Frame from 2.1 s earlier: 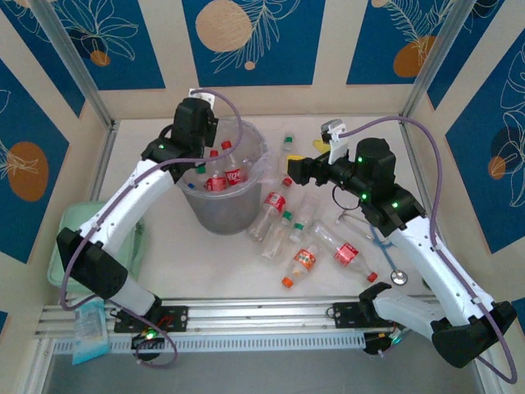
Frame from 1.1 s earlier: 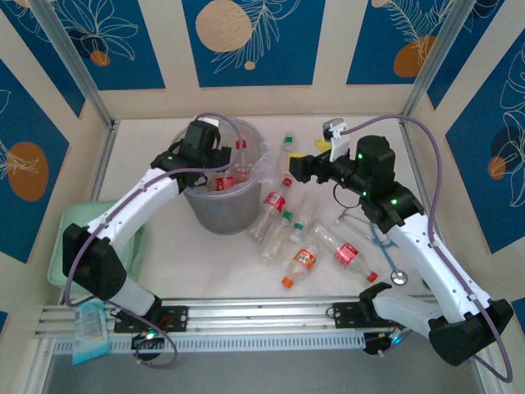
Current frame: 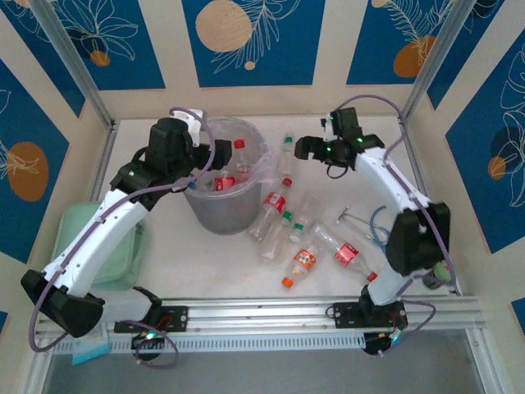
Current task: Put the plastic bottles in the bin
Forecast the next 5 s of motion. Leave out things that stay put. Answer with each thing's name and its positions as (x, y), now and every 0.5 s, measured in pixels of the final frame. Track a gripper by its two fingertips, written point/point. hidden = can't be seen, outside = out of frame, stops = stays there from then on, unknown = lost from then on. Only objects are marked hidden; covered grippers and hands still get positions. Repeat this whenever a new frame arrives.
clear bottle with white cap: (287, 155) (287, 155) (287, 155) (296, 150) (305, 141) (310, 123) (291, 124) (279, 128) (267, 132) (231, 119) (215, 146)
robot's left gripper: (194, 141)/(225, 143) (200, 154)/(229, 155) (199, 155)/(228, 156) (194, 155)/(224, 156) (195, 151)/(223, 150) (217, 120)/(241, 114) (250, 98)/(269, 92) (264, 100)/(277, 97) (264, 98)/(273, 96) (204, 72)/(216, 71) (211, 119)/(224, 120)
robot's right gripper: (306, 150)/(334, 156) (285, 159)/(309, 162) (288, 161)/(305, 162) (289, 172)/(306, 174) (305, 159)/(319, 163) (307, 145)/(321, 148) (291, 152)/(305, 149) (273, 159)/(286, 152) (272, 158)/(288, 150) (307, 137)/(332, 138) (307, 138)/(332, 140)

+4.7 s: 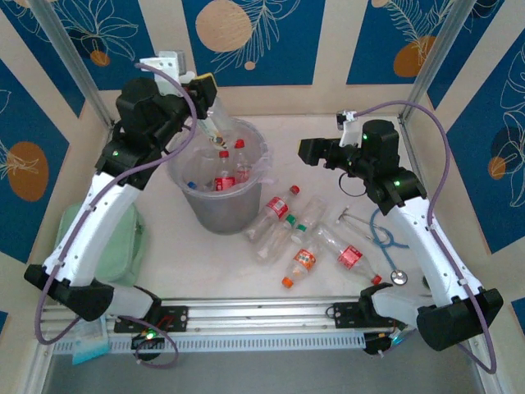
clear bottle with white cap: (210, 115) (218, 167) (221, 166) (223, 165) (224, 163) stops
cola bottle with red label: (345, 252) (345, 252) (345, 252) (345, 252) (345, 252) (345, 252) (345, 252) (345, 251) (348, 249) (338, 220) (321, 176)
robot's left gripper: (194, 77)/(208, 77) (213, 136)/(226, 137) (218, 140)/(230, 141) (211, 152)/(237, 153) (188, 134)/(221, 137) (197, 148)/(227, 151) (203, 151)/(233, 157) (208, 153)/(237, 160) (205, 152)/(233, 159) (204, 151)/(232, 157) (225, 141)/(247, 146)
robot's right gripper: (307, 138)/(332, 140) (308, 138)/(333, 140) (308, 138)/(333, 141) (313, 144)/(337, 151) (313, 142)/(338, 153) (325, 187)/(352, 190) (341, 226)/(367, 217) (339, 251)/(363, 236) (341, 247)/(356, 237) (342, 211)/(353, 205) (328, 170)/(337, 167)

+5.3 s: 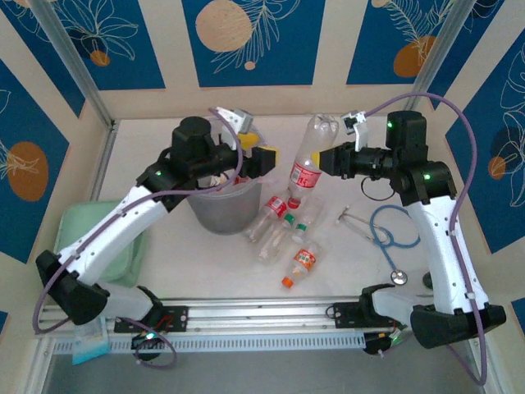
cola bottle with red label: (311, 159) (300, 171) (292, 167) (290, 168) (282, 155) (255, 121) (225, 126) (232, 164) (236, 166) (237, 170) (236, 179)
robot's left gripper: (257, 139)/(277, 150) (283, 132)/(298, 148) (293, 133)/(308, 148) (306, 137)/(314, 147) (301, 126)/(310, 134) (243, 72)/(256, 77) (226, 94)/(240, 97) (232, 139)/(244, 140) (228, 129)/(250, 131) (237, 137)/(246, 138) (241, 155)/(252, 155)
robot's right gripper: (320, 153)/(326, 151) (309, 165)/(314, 162) (304, 165)/(308, 162) (300, 166)/(304, 163) (301, 166)/(313, 156) (327, 156)/(347, 151) (328, 160)/(348, 159) (328, 159)/(346, 161) (325, 162)/(343, 166) (326, 166)/(344, 170) (331, 182)/(347, 189)

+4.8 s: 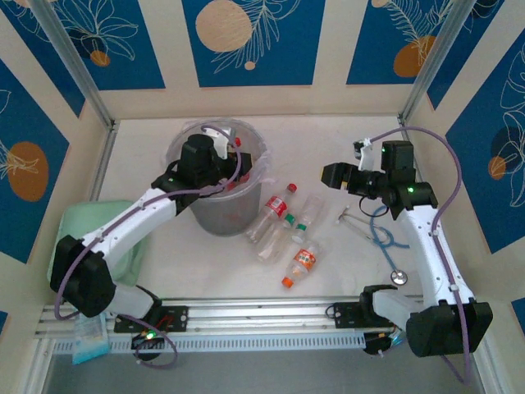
bottle with orange label and cap: (303, 263) (303, 263) (303, 263) (306, 244) (313, 213) (296, 193) (266, 181) (235, 169) (230, 178) stops
robot's left gripper: (242, 155)/(251, 156) (235, 141)/(253, 143) (214, 133)/(238, 140) (209, 143)/(234, 150) (167, 145)/(194, 144) (156, 164)/(181, 161) (165, 170)/(187, 167) (166, 170)/(187, 167) (164, 169)/(186, 166) (169, 169)/(190, 165) (175, 169)/(196, 164)
robot's right gripper: (327, 172)/(345, 178) (326, 205)/(341, 212) (309, 241)/(334, 254) (312, 244)/(328, 254) (322, 214)/(337, 222) (324, 127)/(340, 132) (248, 112)/(264, 108) (229, 153)/(245, 144) (234, 145)/(260, 132) (318, 147)/(346, 156) (311, 190)/(335, 201)

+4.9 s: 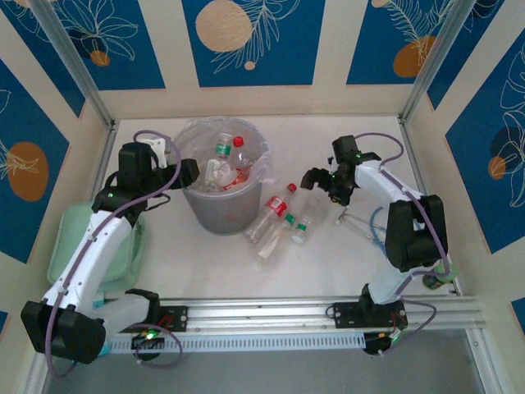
grey bin with plastic liner: (223, 174) (225, 173) (227, 172) (228, 172) (231, 172) (234, 172) stops
clear bottle with white cap: (218, 164) (220, 163) (223, 162) (224, 161) (228, 161) (233, 162) stops
cola bottle with red label: (237, 179) (239, 178) (241, 176) (242, 176) (245, 177) (247, 178) stops
bottle with orange label and cap: (231, 178) (232, 176) (235, 175) (235, 175) (238, 175) (241, 175) (244, 176) stops
clear bottle with white cap: (307, 218) (308, 218) (314, 209) (319, 176) (284, 169) (249, 163) (221, 158) (221, 163) (220, 167) stops
cola bottle with red label: (241, 164) (243, 163) (245, 163) (246, 162) (250, 162) (254, 163) stops
robot's left gripper: (175, 169)/(195, 165) (176, 168)/(196, 164) (179, 167)/(199, 162) (181, 166)/(200, 161) (188, 164)/(206, 158) (191, 165)/(210, 160) stops
robot's right gripper: (312, 188)/(337, 200) (311, 199)/(329, 207) (320, 192)/(333, 198) (329, 154)/(340, 161) (284, 116)/(294, 120) (238, 108)/(249, 111) (225, 129)/(245, 136) (237, 120)/(248, 122) (217, 142)/(222, 142) (249, 117)/(262, 119) (325, 165)/(339, 173)

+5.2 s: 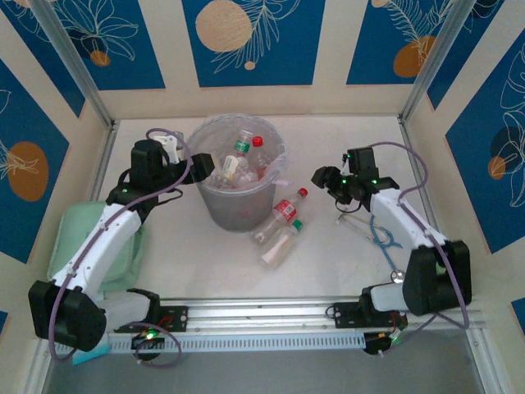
cola bottle with red label: (278, 217) (278, 217) (278, 217) (288, 205) (299, 194) (281, 170) (262, 146) (244, 121) (221, 126) stops
robot's left gripper: (192, 165)/(212, 159) (193, 164)/(213, 158) (193, 164)/(213, 158) (193, 164)/(213, 158) (193, 164)/(213, 158) (191, 158)/(212, 153) (181, 153)/(205, 150) (182, 165)/(201, 162) (185, 170)/(202, 167) stops
robot's right gripper: (322, 178)/(335, 189) (301, 183)/(315, 197) (297, 188)/(308, 200) (303, 186)/(309, 192) (328, 167)/(331, 172) (377, 128)/(380, 133) (348, 89)/(354, 88) (259, 85)/(265, 81) (232, 90)/(237, 86) (236, 96)/(241, 94) (234, 96)/(238, 95)

